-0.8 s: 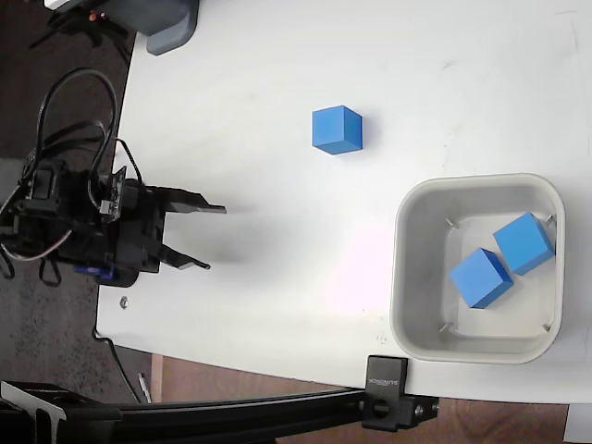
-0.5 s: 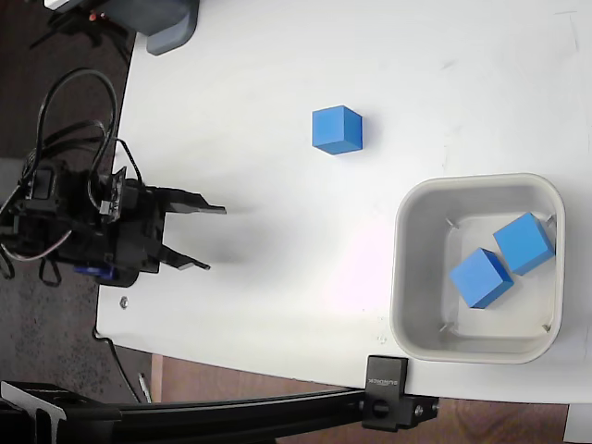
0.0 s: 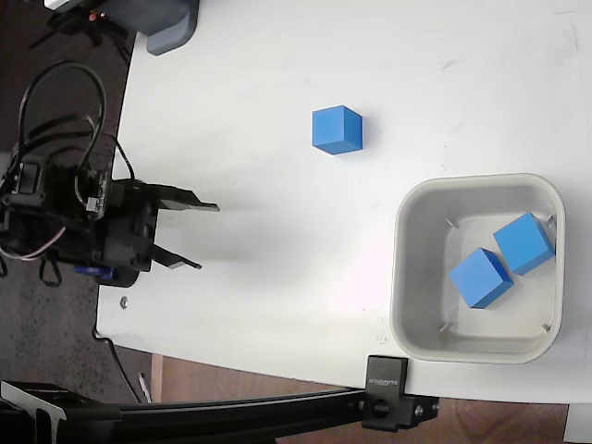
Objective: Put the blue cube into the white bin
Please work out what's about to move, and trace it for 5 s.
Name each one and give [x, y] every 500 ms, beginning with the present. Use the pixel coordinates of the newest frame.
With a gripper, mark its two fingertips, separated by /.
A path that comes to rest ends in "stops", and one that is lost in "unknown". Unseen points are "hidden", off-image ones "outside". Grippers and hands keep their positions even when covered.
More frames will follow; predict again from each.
blue cube: [337, 130] [337, 130] [337, 130] [337, 130] [337, 130] [337, 130] [337, 130] [337, 128] [337, 130] [356, 162] [411, 212]
black robot gripper: [218, 208]/[201, 267] [274, 138]/[261, 199] [317, 94]/[307, 156] [331, 88]/[324, 148] [333, 84]/[329, 142] [335, 87]/[331, 145] [339, 94]/[335, 152] [342, 99]/[340, 151] [341, 103]/[342, 146] [359, 132]/[360, 182] [374, 175]/[374, 241]

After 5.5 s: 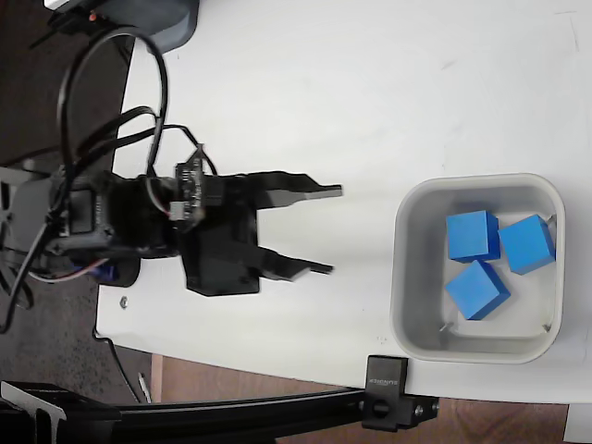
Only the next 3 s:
black robot gripper: [341, 191]/[333, 269] [303, 195]/[292, 267] [264, 200]/[250, 264] [226, 204]/[209, 262] stops

